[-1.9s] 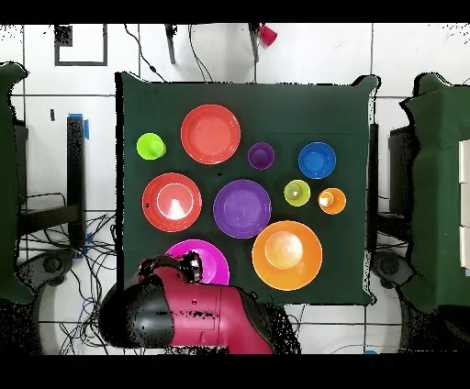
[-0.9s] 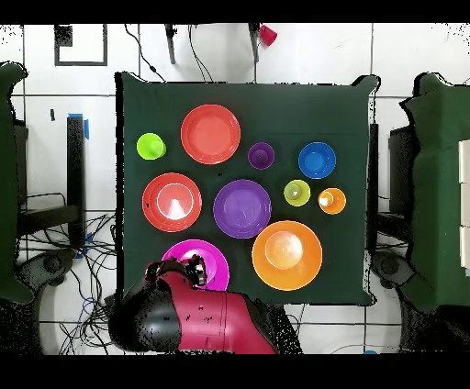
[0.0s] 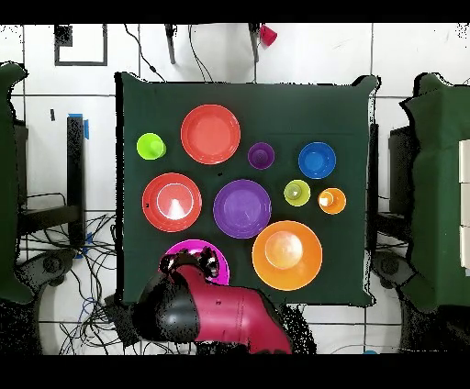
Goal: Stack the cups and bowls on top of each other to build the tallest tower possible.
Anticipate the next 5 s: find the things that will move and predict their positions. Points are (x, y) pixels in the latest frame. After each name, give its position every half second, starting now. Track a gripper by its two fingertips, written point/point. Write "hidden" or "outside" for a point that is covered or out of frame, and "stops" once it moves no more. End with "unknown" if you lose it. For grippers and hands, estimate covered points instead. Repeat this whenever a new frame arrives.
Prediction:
gripper: (189, 250)/(206, 249) (205, 248)/(220, 246) (209, 266)/(223, 263) (210, 269)/(223, 267) (214, 269)/(227, 266) (222, 264)/(236, 263) (223, 267)/(237, 266) (219, 275)/(232, 273) (216, 276)/(229, 274) (215, 278)/(228, 276) (218, 284)/(231, 282)

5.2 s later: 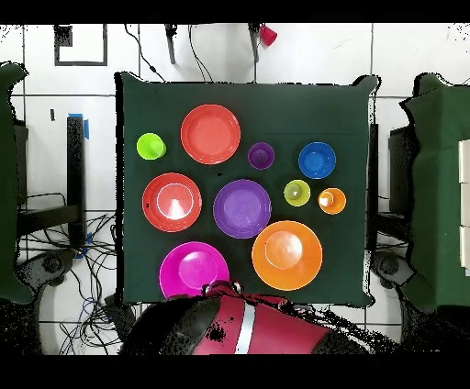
magenta bowl: (195, 276) (194, 277) (191, 277) (191, 275) (174, 261) (158, 252) (150, 233) (147, 197) (147, 174) (154, 167) (161, 159)
gripper: (220, 283)/(228, 281) (222, 281)/(226, 280) (221, 273)/(224, 273) (221, 272)/(221, 272) (205, 258)/(205, 258) (191, 256)/(191, 256) (186, 234)/(186, 234) (186, 196)/(186, 196) (186, 171)/(186, 171) (189, 165)/(189, 165) (195, 156)/(195, 156)

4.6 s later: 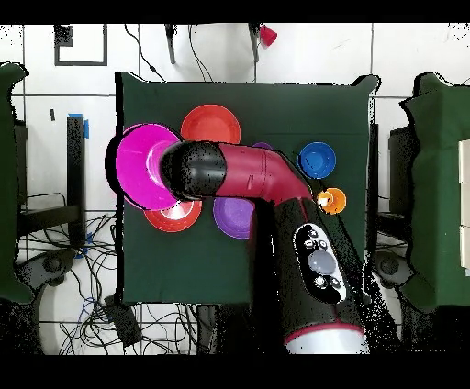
magenta bowl: (156, 167) (162, 157) (157, 142) (152, 129) (153, 126) (167, 121) (182, 119) (197, 120) (189, 131) (180, 135) (170, 131)
red shallow bowl: (211, 134) (211, 134) (211, 134) (211, 134) (211, 134) (211, 134) (211, 134) (211, 134) (209, 134) (193, 136) (187, 132)
bright lime green cup: hidden hidden hidden hidden hidden (151, 146) (151, 146) (151, 146) (151, 146) (142, 150) (131, 159)
gripper: (190, 164)/(190, 164) (196, 154)/(196, 154) (190, 135)/(190, 135) (184, 125)/(184, 125) (184, 126)/(184, 126) (204, 122)/(204, 122) (219, 121)/(219, 121) (231, 121)/(231, 121) (220, 131)/(220, 131) (207, 132)/(207, 132) (200, 131)/(200, 131)

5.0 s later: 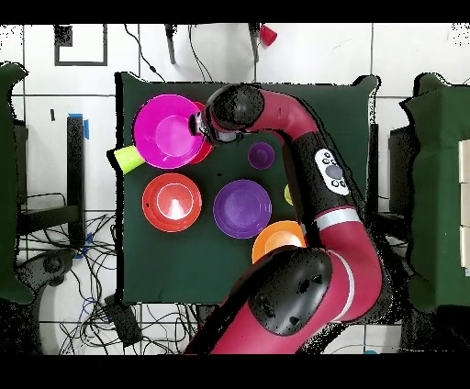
magenta bowl: (170, 131) (167, 135) (171, 127) (169, 124) (170, 123) (176, 122) (183, 126) (183, 132) (181, 133) (181, 134) (187, 127)
red shallow bowl: (187, 132) (204, 133) (206, 132) (207, 132) (207, 132) (207, 132) (206, 132) (203, 132) (198, 133) (195, 134) (203, 133)
gripper: (200, 131)/(200, 131) (198, 130)/(198, 130) (203, 127)/(203, 127) (201, 124)/(201, 124) (202, 122)/(202, 122) (211, 126)/(211, 126) (213, 129)/(213, 129) (212, 131)/(212, 131) (208, 134)/(208, 134) (209, 134)/(209, 134) (218, 132)/(218, 132)

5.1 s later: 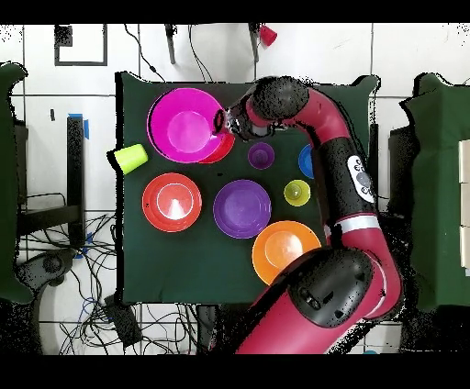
magenta bowl: (188, 125) (197, 121) (206, 123) (217, 128) (238, 141) (236, 147) (221, 161) (207, 176) (196, 176) (194, 174) (194, 172)
gripper: (217, 133)/(217, 133) (227, 126)/(227, 126) (235, 123)/(235, 123) (247, 135)/(247, 135) (268, 147)/(268, 147) (271, 149)/(271, 149) (257, 159)/(257, 159) (243, 170)/(243, 170) (232, 172)/(232, 172) (229, 170)/(229, 170) (229, 169)/(229, 169)

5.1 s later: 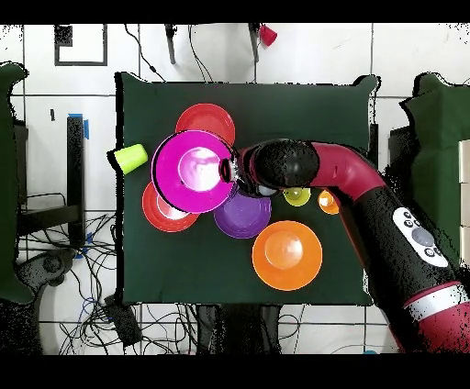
magenta bowl: (194, 172) (196, 172) (202, 170) (204, 172) (205, 180) (205, 183) (206, 188) (193, 185) (170, 171) (160, 152) (172, 144)
gripper: (230, 169)/(230, 169) (233, 168)/(233, 168) (238, 166)/(238, 166) (240, 169)/(240, 169) (241, 175)/(241, 175) (240, 177)/(240, 177) (241, 182)/(241, 182) (230, 177)/(230, 177) (203, 160)/(203, 160) (197, 137)/(197, 137) (212, 135)/(212, 135)

